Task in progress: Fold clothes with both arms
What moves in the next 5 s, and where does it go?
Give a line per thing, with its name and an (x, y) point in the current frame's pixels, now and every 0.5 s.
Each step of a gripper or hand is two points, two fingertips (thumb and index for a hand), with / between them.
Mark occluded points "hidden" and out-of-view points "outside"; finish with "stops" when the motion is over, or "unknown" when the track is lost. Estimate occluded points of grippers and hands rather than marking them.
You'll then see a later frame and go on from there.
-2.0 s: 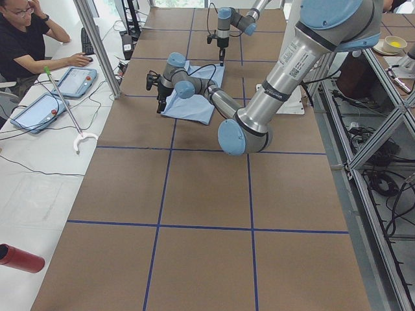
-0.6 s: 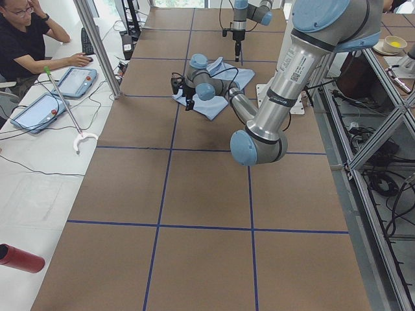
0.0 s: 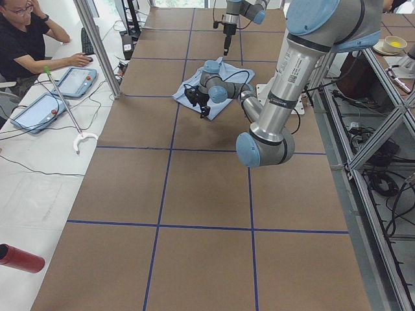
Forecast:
light blue garment: (213, 87) (213, 87) (213, 87) (213, 87) (213, 87) (213, 87) (213, 87) (209, 90) (202, 92) (195, 93) (189, 94)
robot's left gripper: (201, 117)/(194, 107) (207, 120)/(200, 111) (210, 121)/(203, 111) (214, 119)/(208, 110) (216, 120)/(210, 112) (214, 119)/(211, 115) (212, 116)/(212, 116) (195, 115)/(195, 115) (171, 112)/(171, 111) (158, 105)/(158, 105) (149, 103)/(149, 103)

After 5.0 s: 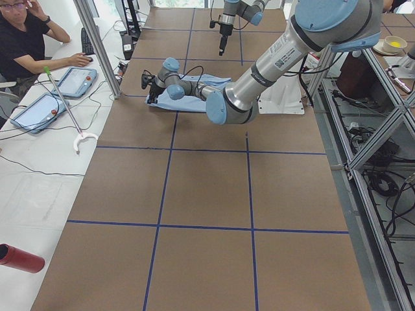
hand on the left: (28, 7)/(25, 1) (27, 8)/(25, 2) (27, 8)/(25, 3) (24, 8)/(21, 3) (21, 9)/(17, 3) (19, 12)/(14, 5) (18, 15)/(11, 7) (18, 14)/(12, 7) stops
robot's left gripper: (149, 103)/(149, 103) (144, 105)/(144, 102) (144, 110)/(145, 98) (156, 105)/(157, 92) (160, 102)/(161, 89) (161, 102)/(162, 89) (162, 103)/(163, 90) stops
robot's right gripper: (220, 56)/(222, 54) (218, 57)/(220, 55) (215, 62)/(217, 57) (218, 71)/(216, 63) (227, 80)/(222, 71) (229, 81)/(225, 75) (230, 81)/(227, 77) stops

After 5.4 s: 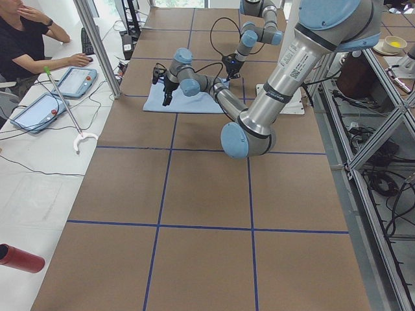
light blue garment: (187, 95) (190, 93) (193, 91) stops
hand on the left: (19, 14)/(16, 8) (21, 14)/(18, 8) (22, 15)/(21, 8) (24, 15)/(25, 9) (37, 16)/(38, 11) (46, 17)/(47, 12) (32, 16)/(30, 11) (24, 15)/(22, 10) (27, 14)/(24, 8) (29, 13)/(26, 7) (30, 13)/(27, 6)
robot's left gripper: (164, 105)/(165, 92) (164, 105)/(165, 92) (165, 105)/(165, 92) (164, 105)/(165, 92) (164, 104)/(165, 91) (164, 101)/(165, 88) (163, 98)/(165, 85) (164, 95)/(165, 82) stops
robot's right gripper: (228, 80)/(227, 80) (223, 75)/(223, 75) (227, 71)/(227, 71) (231, 67)/(231, 67) (222, 69)/(221, 63) (213, 75)/(211, 66) (214, 78)/(212, 68) (216, 76)/(213, 67) (214, 78)/(212, 72) (213, 77)/(213, 75) (213, 76)/(213, 75)

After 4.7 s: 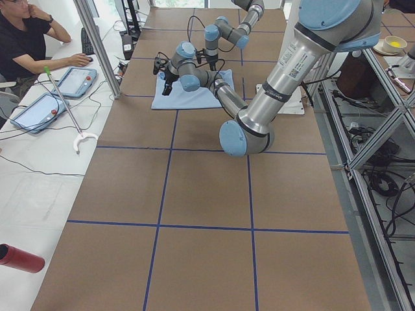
robot's right gripper: (213, 76)/(213, 75) (212, 75)/(212, 75) (210, 69)/(210, 69) (209, 68)/(209, 67) (198, 69)/(198, 63) (183, 76)/(183, 67) (179, 78)/(179, 71) (180, 80)/(180, 73) (183, 79)/(183, 72) stops

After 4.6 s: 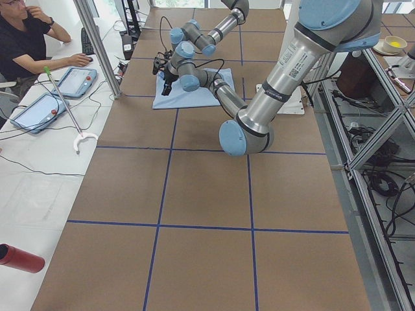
robot's left gripper: (163, 95)/(165, 81) (163, 94)/(165, 81) (163, 94)/(165, 80) (163, 93)/(165, 79) (181, 91)/(179, 77) (208, 95)/(202, 83) (226, 100)/(219, 89) (238, 103)/(229, 93) (239, 104)/(231, 94) (241, 105)/(233, 96) (242, 105)/(235, 97)
robot's right gripper: (185, 79)/(184, 71) (184, 76)/(183, 68) (182, 70)/(180, 62) (177, 66)/(175, 58) (184, 57)/(182, 49) (196, 49)/(195, 43) stops

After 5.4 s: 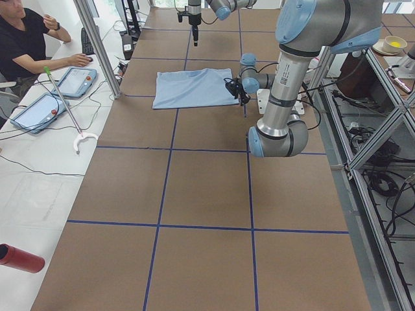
hand on the left: (44, 21)/(43, 16) (43, 20)/(41, 15) (41, 20)/(38, 14) (46, 22)/(44, 18) (46, 22)/(44, 17) (45, 20)/(43, 15) (39, 13)/(36, 9) (33, 5)/(30, 3) (32, 5)/(29, 1) (35, 10)/(32, 4) (31, 13)/(28, 6)
robot's right gripper: (196, 47)/(195, 41) (196, 46)/(195, 41) (196, 47)/(195, 41) (196, 48)/(196, 42) (202, 56)/(204, 51) (216, 74)/(222, 68) (228, 82)/(235, 74) (231, 82)/(238, 75) (231, 83)/(240, 78) stops

